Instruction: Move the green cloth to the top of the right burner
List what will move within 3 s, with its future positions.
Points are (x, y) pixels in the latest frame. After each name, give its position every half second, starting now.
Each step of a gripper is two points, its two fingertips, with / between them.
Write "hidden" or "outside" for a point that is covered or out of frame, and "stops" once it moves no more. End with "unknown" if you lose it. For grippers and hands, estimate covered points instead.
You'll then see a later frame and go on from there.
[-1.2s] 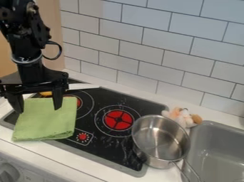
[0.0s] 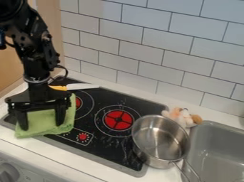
green cloth: (47, 115) (59, 109) (80, 105) (106, 103) (126, 102) (127, 105) (128, 109)
black robot gripper: (25, 130)/(59, 125) (39, 121)/(70, 118) (62, 115)/(91, 113) (89, 111)/(116, 111) (109, 110)/(136, 110) (110, 112)/(139, 113) (115, 114)/(146, 113)

